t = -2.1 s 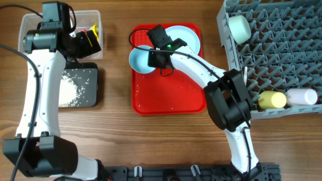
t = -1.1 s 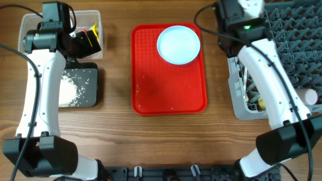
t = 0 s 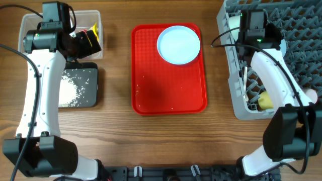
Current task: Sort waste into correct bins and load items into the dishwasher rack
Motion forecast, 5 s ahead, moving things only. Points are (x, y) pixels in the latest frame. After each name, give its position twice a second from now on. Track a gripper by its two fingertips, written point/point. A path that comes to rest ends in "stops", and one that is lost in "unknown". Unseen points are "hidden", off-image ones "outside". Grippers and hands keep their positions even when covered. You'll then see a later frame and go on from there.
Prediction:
light blue bowl: (276, 46) (271, 47) (263, 50) (259, 52) hidden hidden (258, 52) (257, 51) (257, 48) stops
pale green bowl: (240, 29) (240, 29) (240, 29) (240, 29) (240, 29) (240, 29) (240, 29) (240, 28) (243, 24) stops
yellow cup: (272, 100) (272, 100) hidden (272, 100) hidden hidden (272, 100) (270, 99) (266, 97) stops
pale pink cup: (302, 97) (302, 97) (302, 97) (302, 97) (302, 97) (302, 97) hidden hidden (294, 97) stops
robot's right gripper: (278, 38)/(279, 38) (272, 38)/(273, 38) (257, 46)/(271, 29) (237, 44)/(251, 23) (239, 22)/(264, 17) (246, 37)/(279, 41) (257, 43)/(279, 48) (260, 51)/(273, 54) (250, 51)/(264, 52) (254, 38)/(269, 40) (253, 38)/(266, 40)

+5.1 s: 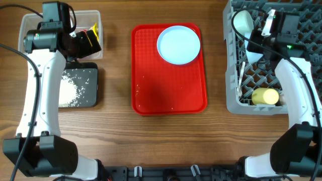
light blue bowl: (255, 48) (252, 45) (242, 47) hidden (242, 46) stops
light blue plate: (179, 45) (179, 45) (179, 45) (179, 45) (179, 45) (173, 52) (169, 59) (200, 48) (252, 30) (282, 19) (277, 30)
robot's right gripper: (251, 39)/(264, 41) (250, 60)/(260, 63) (253, 57)/(263, 60) (212, 43)/(224, 42) (183, 52)/(193, 53) (186, 58)/(192, 60) (189, 60)/(189, 60) (197, 42)/(198, 42) (305, 15)/(306, 15) (311, 19)/(312, 19) (301, 23)/(308, 22)

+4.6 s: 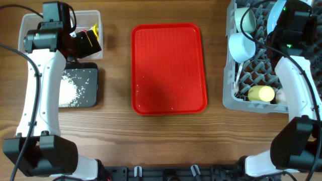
light blue plate: (282, 19) (275, 33) (274, 33) (276, 35) stops
robot's left gripper: (70, 55)/(96, 45) (70, 56)/(96, 46) (70, 56)/(96, 46) (70, 55)/(96, 45) (70, 55)/(96, 45) (70, 55)/(96, 45) (70, 55)/(96, 45) (70, 55)/(96, 45) (70, 55)/(96, 45) (70, 55)/(96, 45) (75, 51)/(103, 43)
robot's right gripper: (310, 19)/(311, 19) (296, 23)/(313, 22) (294, 15)/(321, 16) (267, 13)/(307, 14) (229, 56)/(265, 43) (216, 71)/(246, 58) (221, 90)/(252, 77) (214, 99)/(240, 90) stops

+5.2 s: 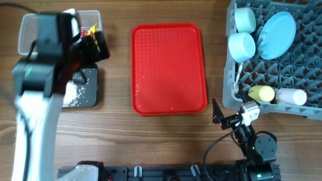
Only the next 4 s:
robot's left gripper: (73, 50)/(103, 42) (63, 68)/(91, 59) (77, 91)/(100, 87) (73, 95)/(95, 89) (77, 99)/(99, 93) stops

